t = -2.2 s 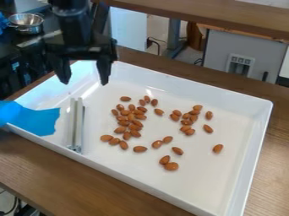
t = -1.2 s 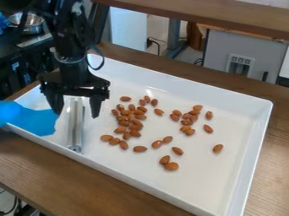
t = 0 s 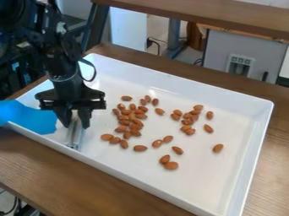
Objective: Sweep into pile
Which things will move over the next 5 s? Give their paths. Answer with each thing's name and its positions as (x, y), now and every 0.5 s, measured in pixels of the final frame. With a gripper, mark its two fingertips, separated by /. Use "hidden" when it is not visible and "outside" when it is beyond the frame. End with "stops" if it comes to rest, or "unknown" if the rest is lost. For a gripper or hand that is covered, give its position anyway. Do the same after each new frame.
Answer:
silver metal bar: (76, 124) (110, 121) (142, 124) (180, 128) (194, 122) (167, 99) (144, 121) (140, 149) (154, 150) (178, 135) (187, 119)
brown almonds: (154, 124) (158, 124) (170, 125) (191, 126) (210, 128) (214, 128) (215, 128) (215, 128) (214, 123) (212, 115) (214, 113)
white rectangular tray: (147, 127) (147, 126) (147, 126) (147, 126) (147, 126) (147, 126) (147, 126) (147, 126) (144, 123) (141, 117) (141, 117)
black robot gripper: (67, 127)/(86, 128) (101, 124)/(119, 123) (134, 126)/(152, 125) (172, 130)/(190, 127) (186, 125)/(204, 121) (159, 106)/(179, 101) (136, 127)/(155, 121) (132, 154)/(150, 145) (147, 155)/(164, 147) (174, 141)/(188, 132) (181, 126)/(196, 118)

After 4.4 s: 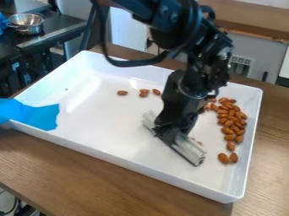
silver metal bar: (173, 138) (191, 123) (170, 104) (149, 85) (137, 85) (128, 90) (119, 96) (131, 99) (157, 102) (175, 104) (187, 106)
brown almonds: (211, 115) (214, 113) (214, 113) (214, 113) (214, 113) (214, 113) (214, 113) (216, 113) (218, 114) (222, 115) (226, 117)
black robot gripper: (168, 143)/(183, 135) (186, 130)/(200, 121) (163, 110)/(179, 104) (140, 91)/(158, 86) (128, 90)/(146, 88) (119, 93)/(136, 93) (110, 97)/(127, 99) (122, 100)/(138, 103) (148, 102)/(164, 105) (166, 104)/(182, 107) (178, 106)/(196, 108)

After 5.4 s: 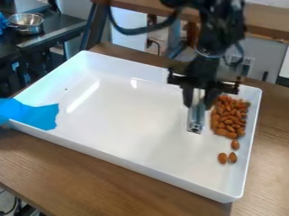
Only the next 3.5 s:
silver metal bar: (197, 107) (186, 128) (196, 153) (205, 134) (204, 118) (169, 106) (128, 106) (113, 115)
brown almonds: (229, 119) (229, 119) (229, 119) (223, 109) (219, 104) stops
white rectangular tray: (141, 117) (141, 117) (141, 117) (137, 112) (135, 109) stops
black robot gripper: (188, 107)/(207, 109) (177, 129)/(196, 127) (189, 157)/(208, 152) (198, 139)/(215, 133) (197, 123)/(213, 117) (160, 108)/(178, 106) (119, 108)/(137, 107) (95, 118)/(124, 118)

